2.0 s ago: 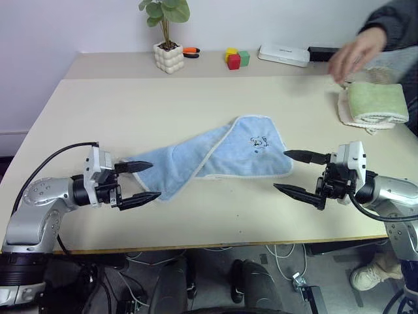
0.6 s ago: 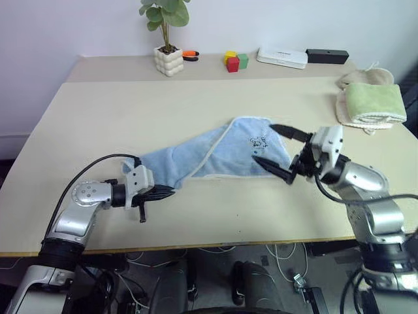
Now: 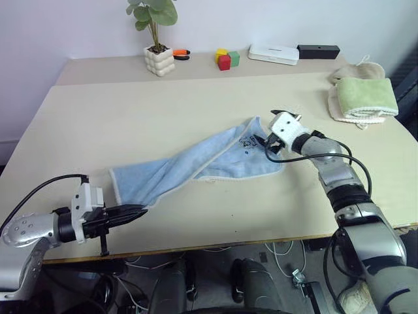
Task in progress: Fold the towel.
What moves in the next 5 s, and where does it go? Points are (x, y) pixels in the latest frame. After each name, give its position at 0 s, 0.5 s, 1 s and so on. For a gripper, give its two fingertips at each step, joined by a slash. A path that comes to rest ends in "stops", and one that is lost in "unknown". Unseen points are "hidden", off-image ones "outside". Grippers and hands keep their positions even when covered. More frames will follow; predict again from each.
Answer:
light blue towel: (195, 165) (187, 170) (180, 175) (185, 170) (208, 140) (202, 95) (201, 119) (205, 158) (205, 163) (205, 160) (204, 158)
left gripper: (147, 207)/(148, 211) (140, 222)/(141, 226) (143, 228)/(144, 232) (139, 216)/(140, 220) (123, 142)/(124, 144) (120, 91)/(122, 95) (128, 127)/(130, 131) (124, 175)/(125, 179) (121, 153)/(123, 157) (119, 137)/(127, 143) (117, 135)/(132, 145)
right gripper: (270, 111)/(253, 135) (250, 103)/(238, 138) (229, 110)/(231, 139) (236, 119)/(238, 122) (267, 94)/(268, 98) (276, 81)/(276, 85) (274, 124)/(275, 127) (285, 182)/(285, 185) (285, 168)/(285, 172) (277, 147)/(277, 157) (271, 133)/(270, 153)

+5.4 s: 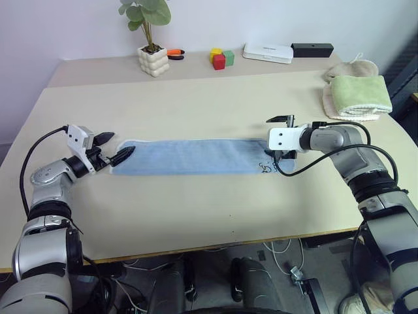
light blue towel: (203, 157) (203, 157) (203, 157) (203, 157) (203, 157) (204, 157) (206, 156) (227, 156) (209, 155) (205, 156) (201, 157)
left gripper: (115, 133)/(136, 147) (128, 135)/(139, 141) (145, 137)/(149, 138) (142, 138)/(152, 144) (146, 140)/(160, 156) (153, 139)/(165, 159) (157, 139)/(168, 161) (153, 137)/(165, 158) (150, 132)/(163, 154) (147, 136)/(160, 158) (145, 139)/(159, 162)
right gripper: (266, 122)/(264, 150) (266, 130)/(263, 149) (265, 144)/(264, 150) (278, 148)/(278, 153) (289, 156)/(291, 163) (286, 157)/(287, 161) (284, 155)/(286, 158) (307, 156)/(308, 159) (244, 148)/(242, 150) (229, 153)/(222, 165) (218, 154)/(204, 180)

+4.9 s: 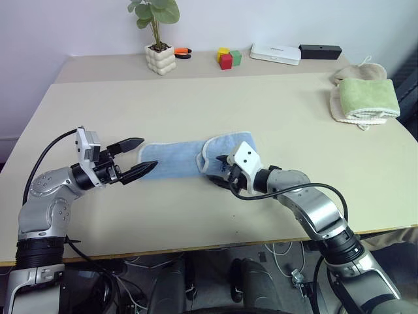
light blue towel: (201, 157) (200, 157) (199, 157) (199, 158) (199, 158) (201, 157) (206, 157) (209, 156) (224, 148) (240, 151) (242, 153)
left gripper: (144, 139)/(158, 162) (149, 140)/(162, 162) (150, 147)/(163, 167) (150, 163)/(163, 174) (150, 178)/(157, 180) (145, 174)/(147, 171) (148, 164)/(150, 162) (152, 153)/(153, 152) (201, 118)/(204, 118) (261, 143)/(262, 145) (268, 151)/(285, 159)
right gripper: (216, 158)/(206, 176) (224, 135)/(219, 142) (229, 139)/(219, 146) (232, 136)/(214, 148) (237, 134)/(223, 157) (238, 136)/(228, 165) (239, 134)/(227, 162) (252, 130)/(238, 157) (289, 129)/(273, 154) (307, 137)/(287, 162) (312, 136)/(289, 161)

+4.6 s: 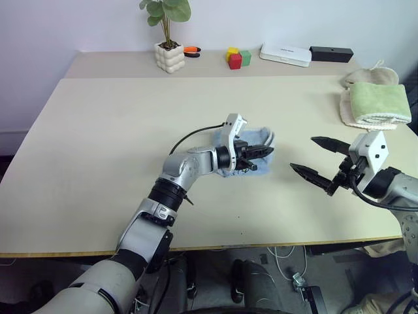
light blue towel: (243, 152) (242, 154) (242, 154) (239, 154) (234, 154) (230, 154) (230, 154) (229, 154) (246, 153) (289, 152) (332, 151)
left gripper: (272, 148)/(274, 150) (266, 152)/(287, 162) (260, 133)/(280, 141) (245, 136)/(255, 140) (231, 138)/(233, 138) (215, 126)/(234, 128) (202, 121)/(221, 133) (190, 131)/(204, 151) (192, 134)/(204, 155) (207, 132)/(217, 152) (221, 130)/(230, 150)
right gripper: (311, 138)/(290, 164) (312, 135)/(289, 161) (321, 107)/(295, 130) (285, 127)/(272, 138) (257, 144)/(254, 147) (287, 125)/(265, 125) (275, 135)/(254, 135) (248, 149)/(244, 152) (255, 153)/(257, 156) (295, 153)/(297, 157) (335, 154)/(337, 157)

